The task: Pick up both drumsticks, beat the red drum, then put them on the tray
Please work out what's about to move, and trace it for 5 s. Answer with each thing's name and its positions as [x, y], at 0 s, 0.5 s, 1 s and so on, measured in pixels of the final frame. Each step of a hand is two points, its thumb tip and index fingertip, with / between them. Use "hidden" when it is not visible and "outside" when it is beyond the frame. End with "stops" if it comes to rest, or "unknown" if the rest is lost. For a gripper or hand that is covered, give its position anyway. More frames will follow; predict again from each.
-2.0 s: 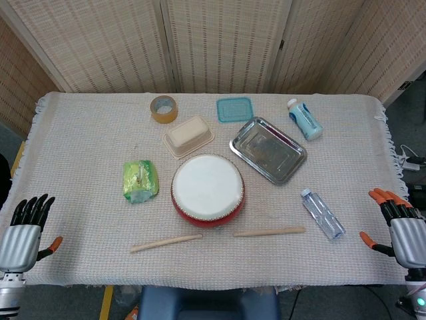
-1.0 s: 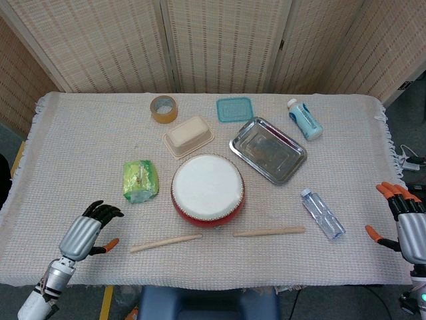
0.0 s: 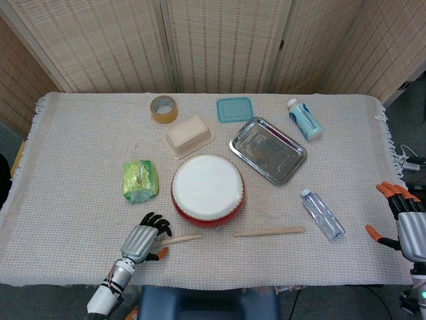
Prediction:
wooden drumstick: [166, 243] [166, 243] [166, 242] [152, 232] [136, 217] [125, 220] [123, 225] [126, 232] [131, 236] stops
left robot hand: [167, 249]/[170, 235] [171, 245]/[174, 235] [172, 245]/[174, 237] [161, 233]/[162, 225] [137, 217]/[140, 211] [129, 213]/[137, 218] [135, 221]/[132, 224] [150, 236]/[133, 239] [157, 246]/[136, 247] [158, 250]/[136, 250] [149, 241]/[133, 247]
right robot hand: [366, 226]/[377, 186] [368, 226]/[378, 186] [368, 227]/[379, 187] [367, 227]/[379, 187] [364, 227]/[374, 186] [365, 228]/[374, 188] [365, 229]/[372, 190] [367, 229]/[374, 192] stops

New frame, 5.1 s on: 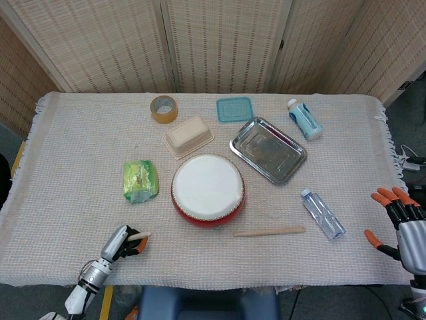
wooden drumstick: [129, 239] [118, 233] [106, 230] [104, 232] [102, 232] [101, 232] [104, 233] [104, 234] [103, 235] stops
wooden drumstick: [270, 232] [270, 232] [270, 232] [269, 232] [267, 229] [268, 225] [279, 213] [277, 223] [279, 229] [275, 236] [270, 242]
left robot hand: [146, 238]/[132, 247] [127, 227]/[116, 240] [112, 223]/[101, 237] [112, 226]/[100, 240] [111, 227]/[98, 240] [111, 227]/[97, 240] [113, 229]/[99, 241] stops
right robot hand: [365, 231]/[371, 195] [322, 237]/[317, 213] [268, 241]/[261, 226] [260, 237]/[255, 228] [257, 235]/[253, 230] [256, 226]/[255, 218] [280, 211]/[272, 209] [276, 212]/[263, 216] [272, 223]/[261, 226] [269, 242]/[265, 243] [262, 255]/[268, 249]

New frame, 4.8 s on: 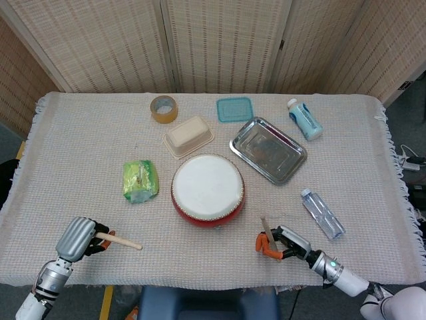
wooden drumstick: [104, 237] [106, 237] [104, 236] [106, 229] [115, 203] [135, 185] [141, 178] [149, 177] [157, 179] [153, 176] [161, 184]
wooden drumstick: [271, 239] [269, 245] [272, 250] [279, 232] [280, 202] [270, 172] [262, 170] [259, 173] [255, 174] [255, 177] [255, 171]
left robot hand: [113, 231]/[100, 244] [114, 232]/[100, 245] [113, 231]/[99, 243] [112, 223]/[99, 237] [119, 198]/[107, 210] [136, 184]/[126, 192] [140, 178]/[132, 186] [147, 178]/[139, 186] [154, 180]/[146, 187] [151, 177]/[143, 185] [158, 184]/[150, 191]
right robot hand: [264, 251]/[265, 244] [259, 261]/[272, 256] [258, 266]/[277, 262] [267, 247]/[288, 246] [274, 215]/[291, 212] [269, 180]/[279, 181] [261, 177]/[270, 179] [258, 180]/[267, 182] [254, 181]/[263, 183] [254, 183]/[263, 185] [253, 177]/[262, 181]

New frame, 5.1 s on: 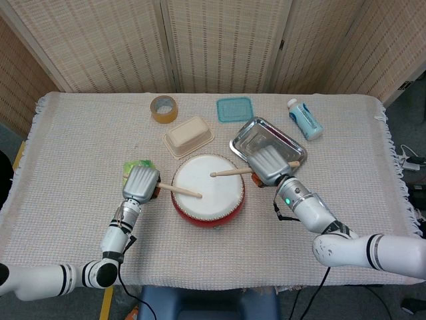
wooden drumstick: [164, 186] [160, 183] [153, 175] [160, 182] [157, 178] [159, 181] [163, 185] [157, 180] [147, 178] [124, 177] [115, 181]
wooden drumstick: [255, 169] [256, 175] [255, 177] [251, 175] [253, 177] [253, 174] [254, 171] [255, 175] [271, 165] [288, 155] [281, 150]
left robot hand: [160, 186]/[152, 193] [158, 183]/[150, 191] [151, 176]/[142, 184] [157, 183]/[148, 190] [154, 180]/[145, 187] [156, 182]/[148, 189] [159, 186]/[152, 193] [155, 182]/[146, 189] [145, 180]/[137, 187] [124, 180]/[115, 187] [116, 184]/[106, 190]
right robot hand: [253, 175]/[262, 179] [254, 181]/[263, 183] [253, 182]/[262, 185] [249, 181]/[259, 184] [251, 182]/[260, 186] [251, 180]/[261, 184] [253, 177]/[262, 180] [253, 180]/[263, 183] [267, 171]/[277, 173] [282, 162]/[291, 162] [276, 156]/[283, 155]

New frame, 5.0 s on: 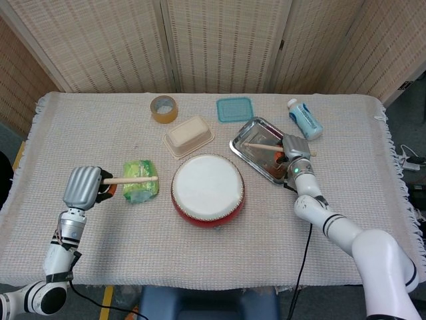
wooden drumstick: [114, 181] [110, 181] [110, 180] [114, 179] [134, 175] [154, 173] [164, 172] [171, 174] [176, 176] [178, 178] [179, 177]
wooden drumstick: [280, 149] [277, 150] [275, 153] [271, 158] stops
left robot hand: [115, 184]/[106, 191] [112, 184]/[102, 191] [112, 183]/[102, 190] [115, 182]/[105, 189] [131, 176]/[122, 183] [150, 175]/[142, 183] [162, 174]/[154, 181] [169, 175]/[162, 183] [173, 177]/[167, 184] [175, 179]/[169, 184] [177, 179]/[179, 168]
right robot hand: [276, 156]/[282, 154] [270, 156]/[276, 144] [267, 156]/[273, 130] [265, 155]/[269, 119] [257, 167]/[252, 139] [235, 182]/[225, 157] [201, 192]/[191, 169] [191, 188]/[186, 171] [187, 186]/[188, 174] [183, 183]/[188, 176] [185, 181]/[189, 175]

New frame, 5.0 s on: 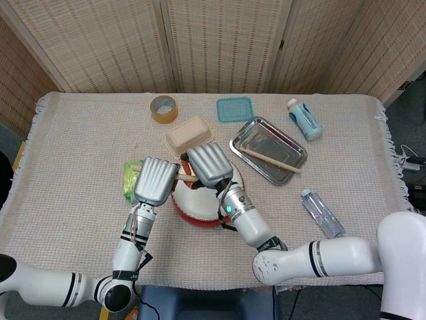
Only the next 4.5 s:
wooden drumstick: [179, 177] [182, 177] [186, 176] [215, 171] [258, 158] [285, 153] [281, 155] [279, 145] [278, 147] [274, 158]
left robot hand: [176, 179]/[178, 168] [178, 178]/[181, 163] [177, 179]/[187, 144] [168, 176]/[175, 136] [149, 172]/[151, 132] [133, 176]/[132, 136] [123, 177]/[120, 137] [116, 176]/[111, 136] [104, 178]/[95, 138] [83, 192]/[71, 152]
right robot hand: [184, 181]/[189, 175] [187, 181]/[192, 175] [194, 181]/[198, 175] [221, 176]/[225, 169] [263, 164]/[267, 157] [287, 157]/[290, 150] [283, 160]/[283, 150] [278, 157]/[274, 128] [292, 160]/[288, 126] [337, 177]/[338, 135]

